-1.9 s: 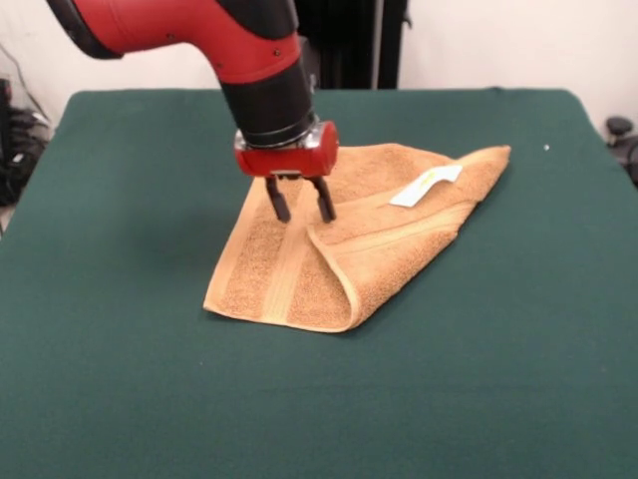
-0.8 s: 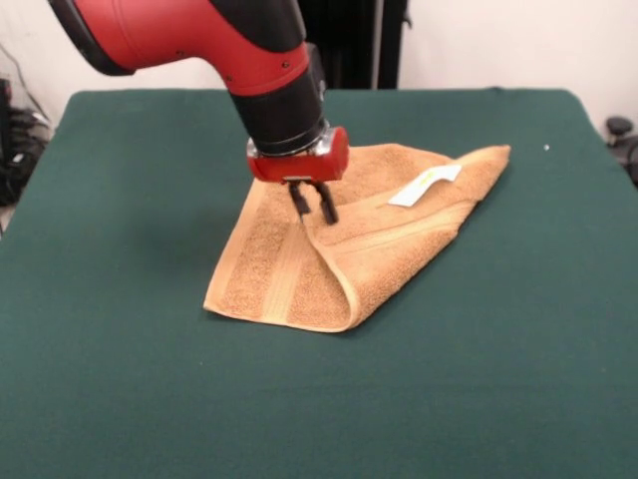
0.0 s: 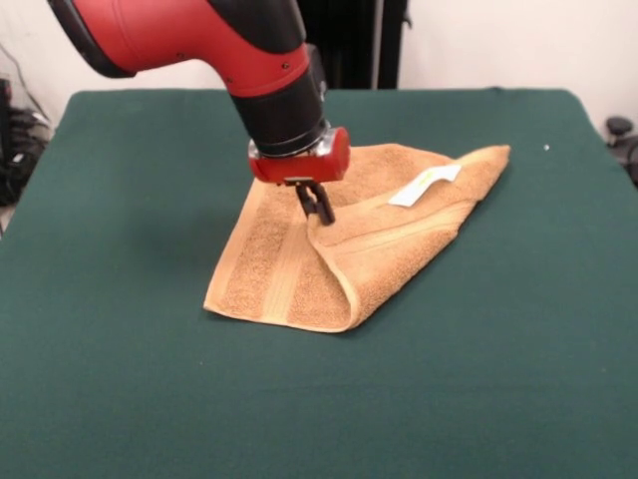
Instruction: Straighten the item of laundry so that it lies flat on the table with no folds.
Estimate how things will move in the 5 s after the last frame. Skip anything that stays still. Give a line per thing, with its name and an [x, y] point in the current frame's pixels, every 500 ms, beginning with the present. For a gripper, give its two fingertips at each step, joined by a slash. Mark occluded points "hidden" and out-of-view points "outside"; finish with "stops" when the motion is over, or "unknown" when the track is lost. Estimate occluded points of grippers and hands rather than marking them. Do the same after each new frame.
gripper: [328, 228]/[328, 228] [353, 225]/[353, 225] [384, 227]/[384, 227] [404, 225]/[404, 225] [414, 235]/[414, 235] [422, 236]/[422, 236] [423, 235]/[423, 235] [431, 237]/[431, 237] [448, 245]/[448, 245] [452, 249]/[452, 249] [448, 252]/[448, 252]

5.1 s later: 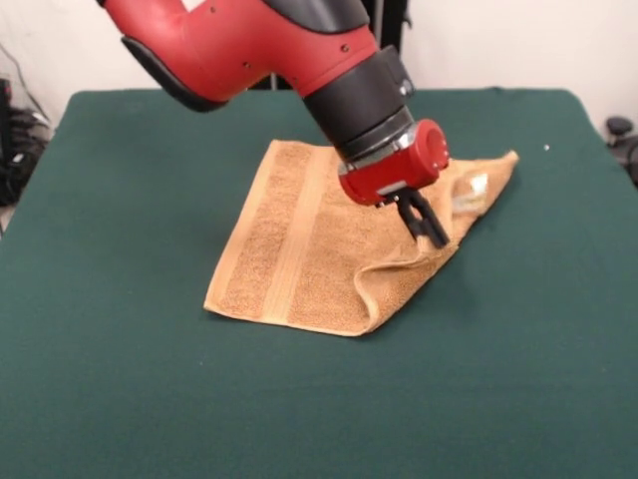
orange towel: [349, 232] [351, 231] [352, 231] [352, 231] [352, 233] [362, 233] [369, 228] [370, 227] [373, 227] [378, 233] [392, 252]
gripper: [448, 252]/[448, 252] [440, 253]/[440, 253] [444, 249]/[444, 249] [442, 250]/[442, 250] [457, 251]/[457, 251] [499, 247]/[499, 247] [529, 249]/[529, 249] [539, 232]/[539, 232] [546, 228]/[546, 228] [549, 229]/[545, 230] [569, 220]/[525, 239]

